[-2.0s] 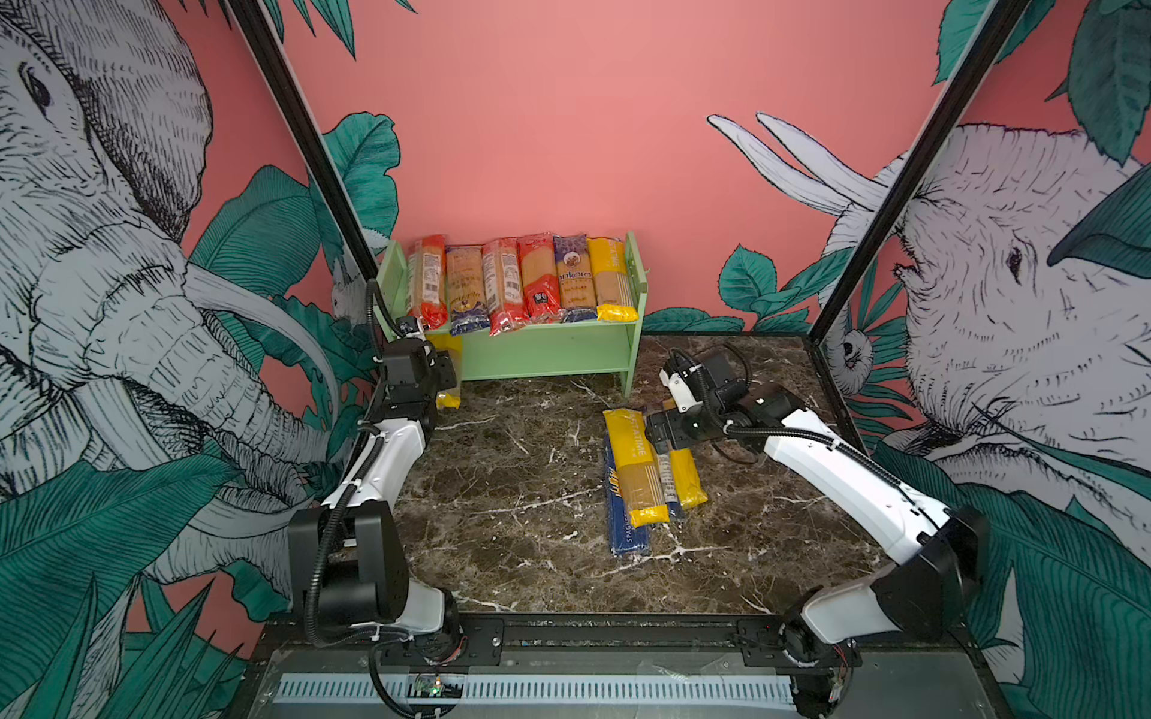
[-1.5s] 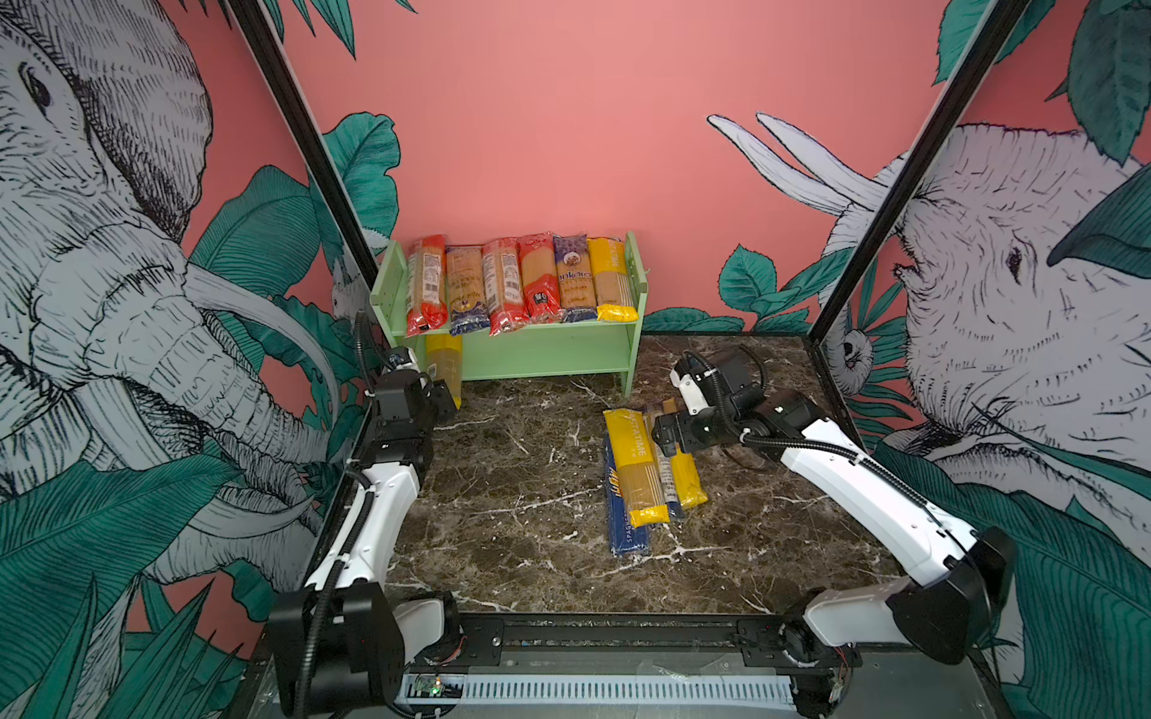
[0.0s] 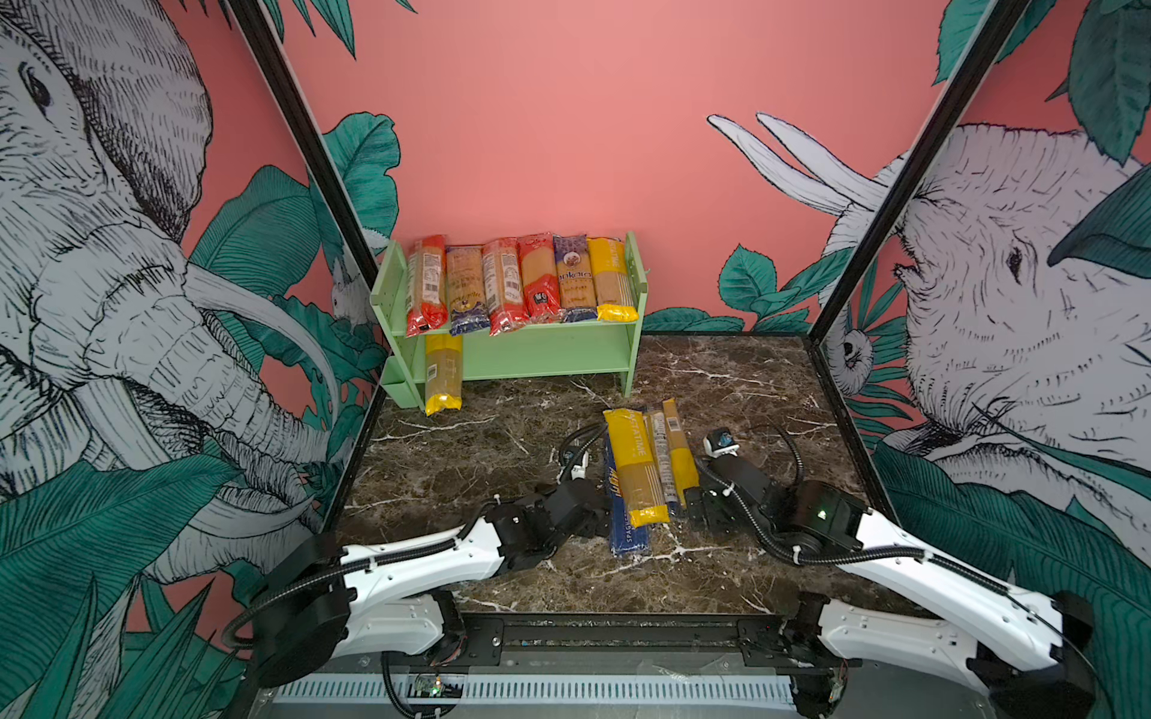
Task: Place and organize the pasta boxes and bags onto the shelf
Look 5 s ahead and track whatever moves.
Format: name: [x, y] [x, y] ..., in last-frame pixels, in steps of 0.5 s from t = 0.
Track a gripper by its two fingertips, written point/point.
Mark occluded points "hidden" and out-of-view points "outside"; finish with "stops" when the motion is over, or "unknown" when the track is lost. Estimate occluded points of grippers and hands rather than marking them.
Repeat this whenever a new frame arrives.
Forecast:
yellow spaghetti bag: [635, 466] [635, 466] [635, 466] [634, 466] [627, 465] [619, 462] [617, 462] [615, 463] [606, 466] [578, 454] [534, 420]
robot's left gripper: [564, 491]/[609, 500] [614, 486]/[661, 495] [626, 496]/[673, 504] [623, 501]/[665, 508] [612, 501]/[638, 505] [589, 500]/[635, 509] [591, 503]/[637, 513] [602, 503]/[634, 509] [594, 507]/[611, 511] [569, 498]/[587, 502] [517, 469]/[536, 472]
robot's right gripper: [687, 496]/[738, 482] [712, 492]/[765, 482] [724, 497]/[777, 488] [723, 501]/[776, 490] [723, 501]/[776, 490] [718, 503]/[770, 492] [716, 500]/[768, 488] [719, 499]/[772, 487] [712, 492]/[765, 480] [698, 480]/[750, 467] [680, 465]/[731, 450]

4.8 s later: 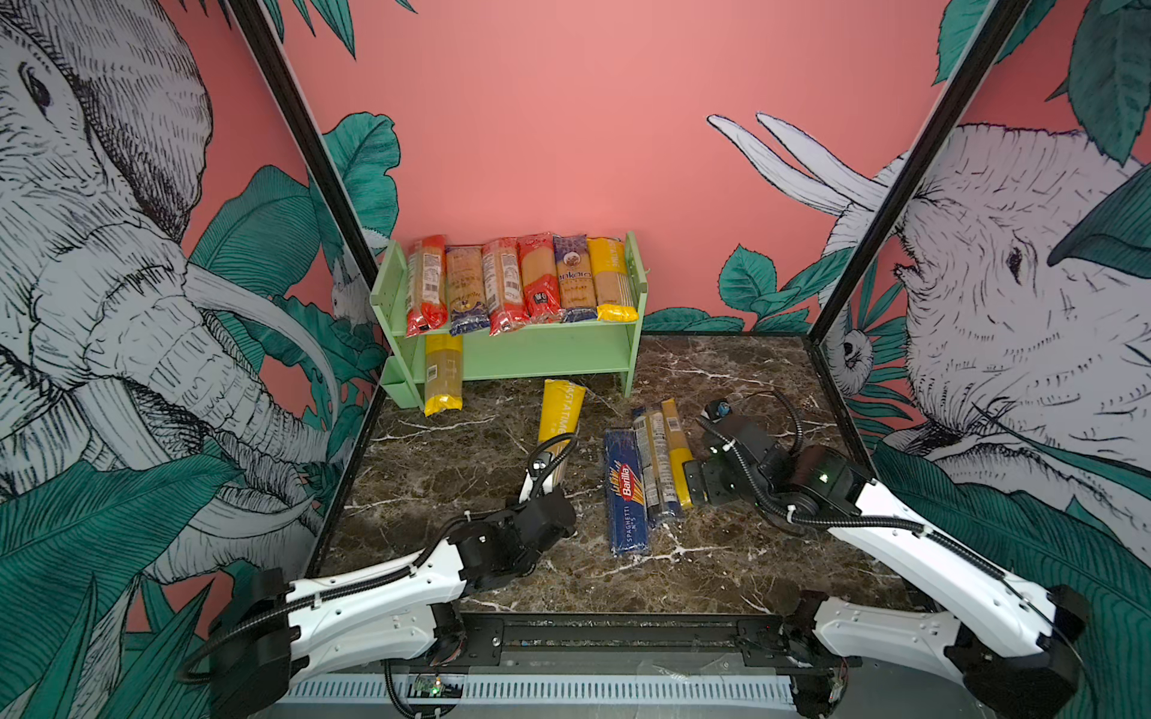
yellow spaghetti bag: [552, 435] [506, 397] [493, 359] [484, 352] stops
robot's left gripper: [539, 482]/[558, 486] [486, 449]/[505, 449] [487, 409]/[505, 408] [481, 392]/[498, 391] [480, 380]/[496, 378] [469, 378]/[495, 375] [460, 368]/[497, 361] [463, 401]/[500, 392] [498, 436]/[537, 431] [533, 504]/[574, 508] [591, 529]/[633, 541]
robot's right gripper: [687, 472]/[739, 458] [676, 458]/[726, 443] [682, 449]/[733, 436] [687, 443]/[738, 432] [684, 441]/[733, 431] [681, 439]/[729, 430] [678, 441]/[725, 432] [679, 446]/[726, 438] [682, 461]/[732, 451] [696, 487]/[747, 476] [708, 495]/[760, 483]

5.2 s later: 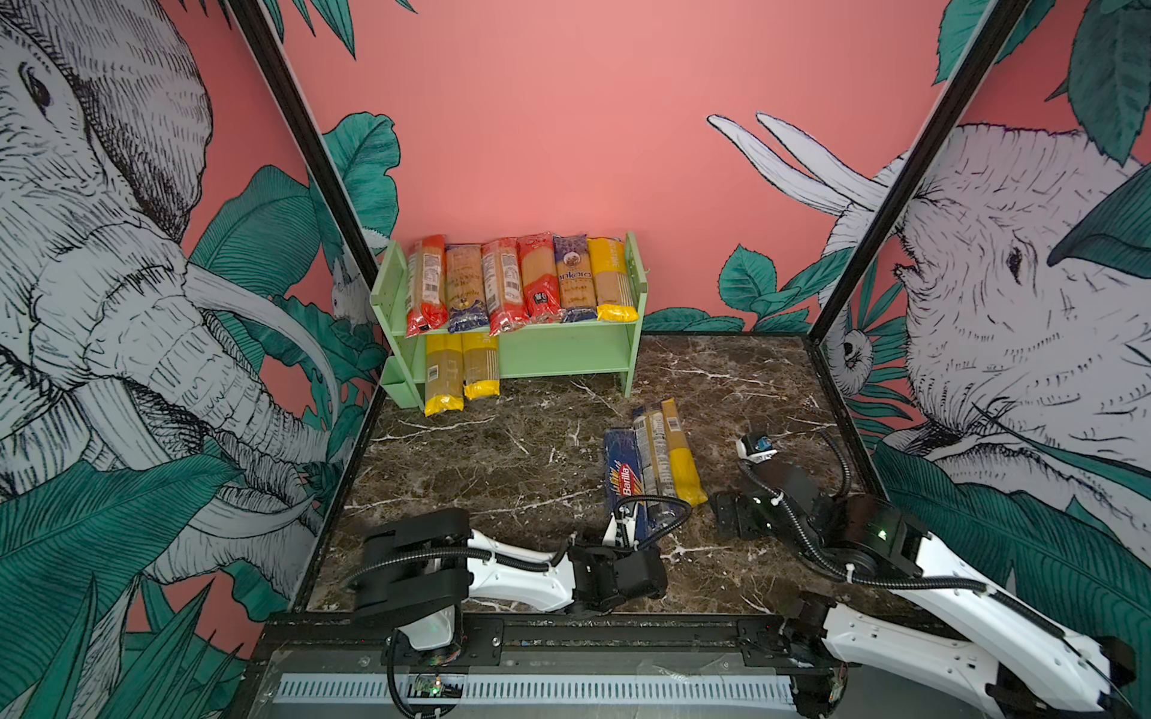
blue Barilla pasta box: [626, 491] [626, 491] [626, 491] [624, 490] [609, 488] [571, 486] [554, 471] [543, 442] [528, 408] [516, 376] [517, 357]
robot's left gripper: [607, 531]/[652, 545] [614, 531]/[661, 543] [602, 536]/[649, 544] [611, 535]/[645, 541] [606, 534]/[623, 535] [565, 535]/[581, 537] [543, 519]/[560, 522] [532, 496]/[549, 500] [510, 463]/[528, 465] [514, 419]/[531, 420] [517, 389]/[532, 389]
robot's right gripper: [711, 499]/[764, 488] [720, 504]/[773, 493] [720, 504]/[773, 493] [717, 509]/[770, 497] [714, 507]/[767, 495] [702, 501]/[754, 487] [685, 492]/[735, 476] [679, 460]/[729, 447] [686, 453]/[735, 441] [686, 448]/[735, 438] [691, 444]/[739, 435]

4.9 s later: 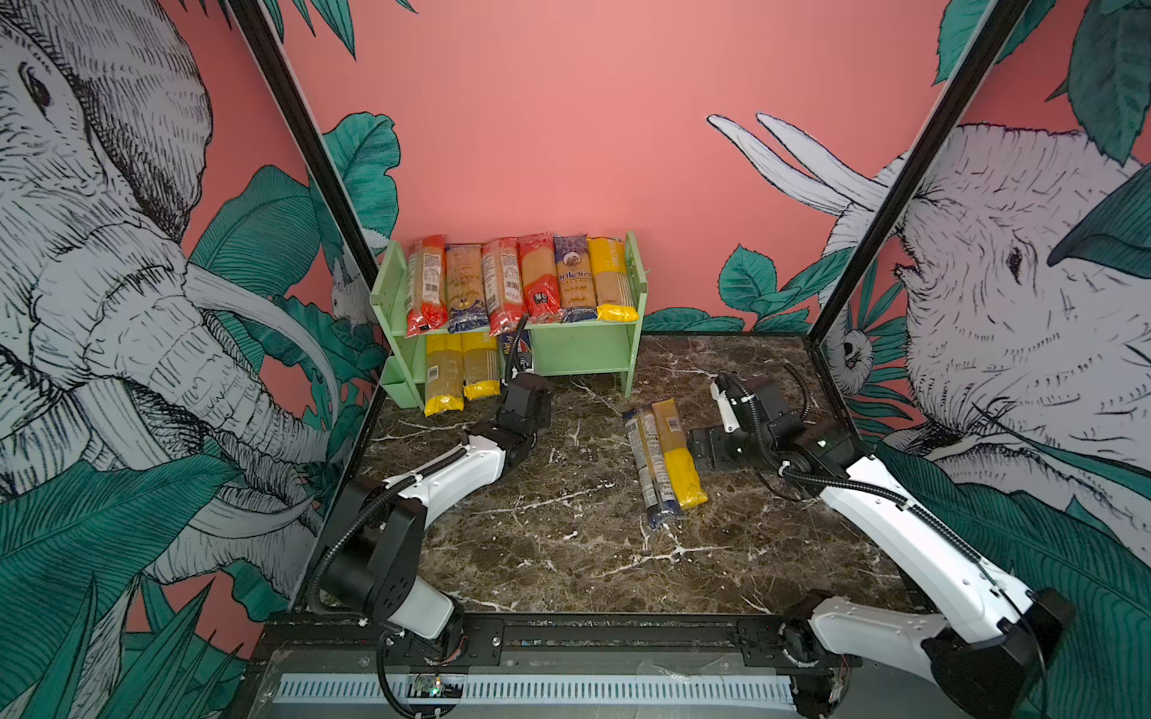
robot's left gripper: [517, 392]/[533, 393] [515, 380]/[530, 380] [502, 378]/[536, 375] [504, 385]/[540, 383] [513, 422]/[552, 422] [533, 474]/[572, 479] [568, 500]/[607, 508] [610, 512]/[651, 520] [632, 509]/[678, 517] stops
robot's right gripper: [689, 445]/[737, 435] [693, 442]/[741, 434] [693, 435]/[741, 429] [694, 437]/[743, 432] [695, 460]/[743, 455] [703, 479]/[753, 473] [726, 499]/[779, 495] stops

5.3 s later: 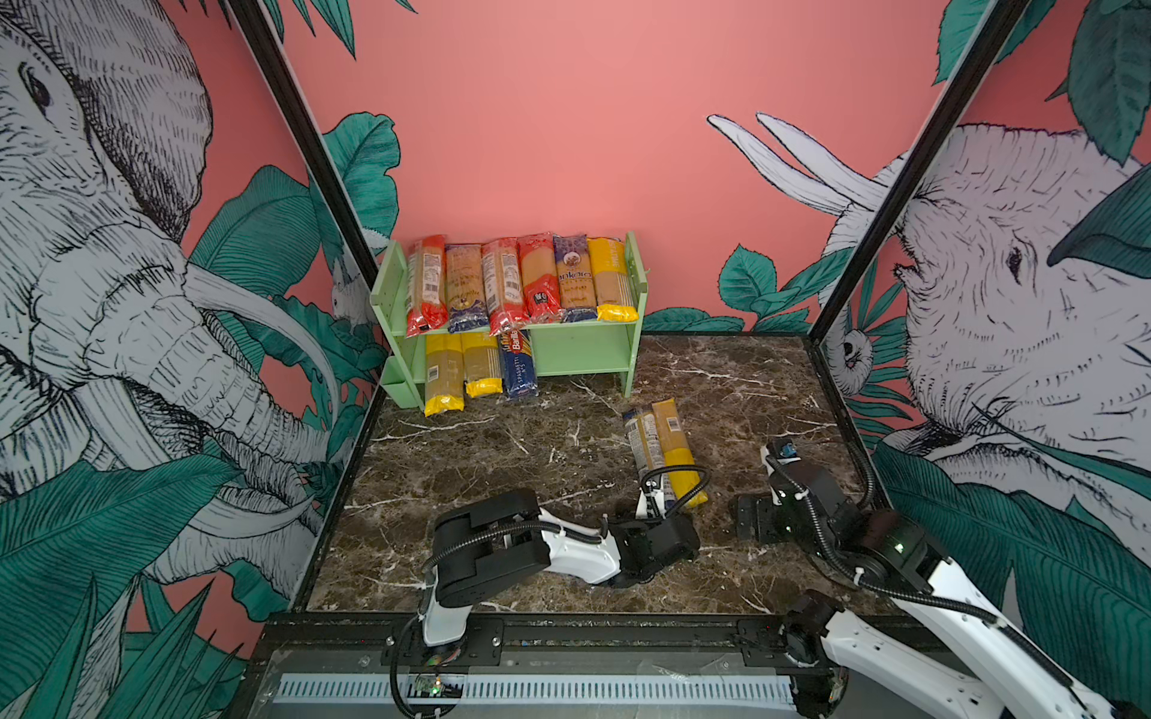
clear spaghetti bag with dark ends: [649, 464] [639, 464] [633, 464] [631, 464] [623, 467] [606, 473] [591, 468] [583, 460] [577, 455] [572, 451] [572, 435]
robot's left gripper: [639, 504]/[684, 510] [637, 503]/[672, 504] [601, 508]/[646, 511] [608, 504]/[646, 508] [616, 501]/[630, 503] [595, 508]/[609, 511] [573, 509]/[587, 513] [566, 498]/[581, 502] [558, 487]/[573, 492] [553, 481]/[569, 487] [553, 470]/[569, 476]
robot's right gripper: [729, 504]/[782, 499] [727, 503]/[779, 498] [726, 503]/[778, 497] [726, 504]/[778, 498] [726, 502]/[778, 496] [725, 500]/[777, 493] [723, 494]/[776, 488] [719, 489]/[772, 483] [717, 484]/[770, 477] [714, 477]/[767, 470] [710, 473]/[763, 466]

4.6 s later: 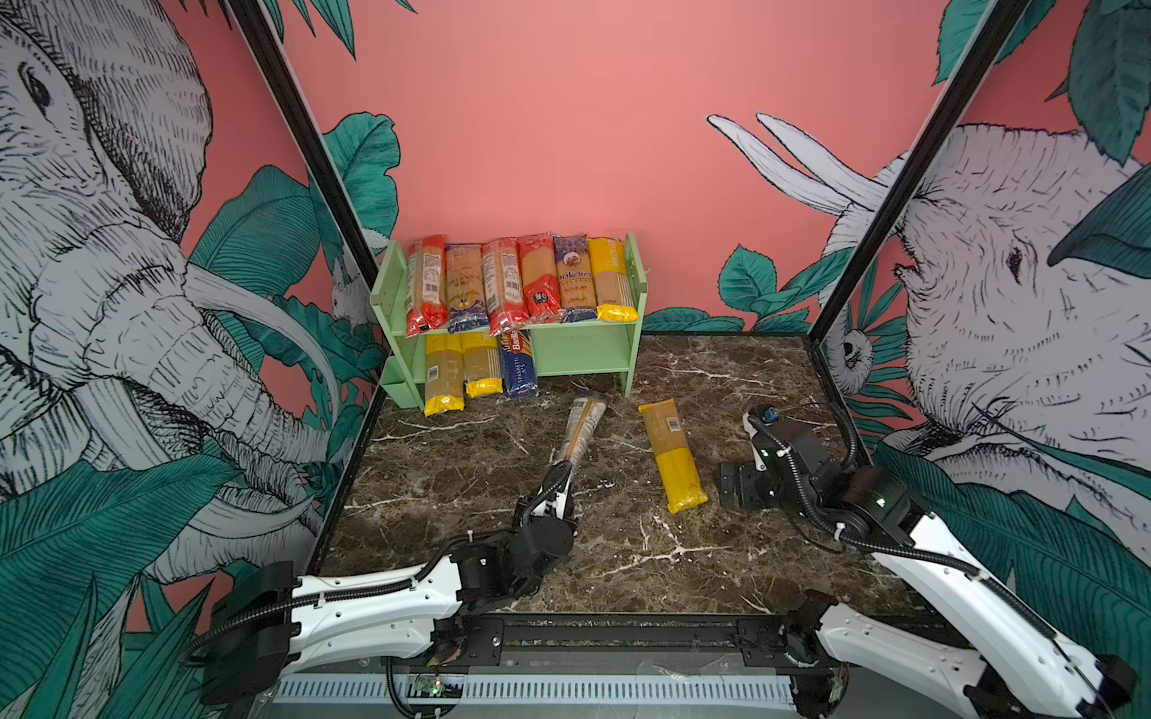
clear spaghetti bag with dark ends: [572, 449] [572, 431] [570, 397] [568, 363] [561, 360] [553, 356] stops
robot's left gripper: [554, 479]/[569, 485] [552, 467]/[568, 472] [543, 428]/[558, 431] [561, 390]/[576, 391] [550, 375]/[564, 374] [542, 373]/[556, 370] [534, 374]/[561, 369] [536, 375]/[568, 370] [537, 372]/[576, 368] [556, 380]/[599, 381] [518, 427]/[568, 433]
robot's right gripper: [714, 475]/[766, 469] [709, 471]/[761, 464] [708, 461]/[761, 452] [711, 457]/[765, 447] [716, 456]/[769, 447] [715, 456]/[769, 447] [714, 456]/[767, 447] [714, 456]/[768, 448] [718, 456]/[771, 449] [712, 466]/[764, 459] [684, 491]/[733, 481]

